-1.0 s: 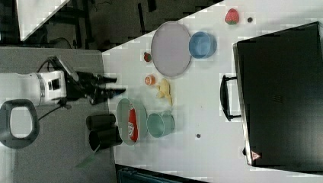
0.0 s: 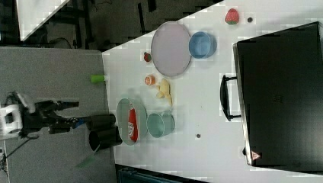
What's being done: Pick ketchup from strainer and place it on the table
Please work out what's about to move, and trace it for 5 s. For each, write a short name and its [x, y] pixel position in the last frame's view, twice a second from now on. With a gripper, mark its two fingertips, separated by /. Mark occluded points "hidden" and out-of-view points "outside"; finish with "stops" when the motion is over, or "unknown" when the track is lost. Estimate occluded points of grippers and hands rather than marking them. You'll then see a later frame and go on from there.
red ketchup bottle: [133, 124] [133, 124] [133, 124] [133, 124] [133, 124] [133, 124] [128, 124] [119, 124] [110, 123] [114, 105] [120, 86]
robot gripper: [77, 122]/[79, 104] [93, 125]/[92, 112] [108, 129]/[104, 120] [124, 132]/[117, 128] [129, 131]/[123, 128] [135, 130]/[130, 128] [132, 131]/[127, 129] [122, 132]/[118, 130] [113, 133]/[108, 131] [117, 116]/[112, 113] [123, 98]/[118, 95]

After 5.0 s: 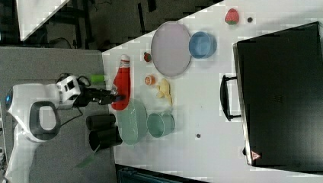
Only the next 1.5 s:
red ketchup bottle: [122, 85] [151, 83] [174, 90] [189, 96]
robot gripper: [125, 97]/[119, 94] [154, 96]/[148, 92] [176, 102]/[169, 98] [191, 108]/[183, 103]

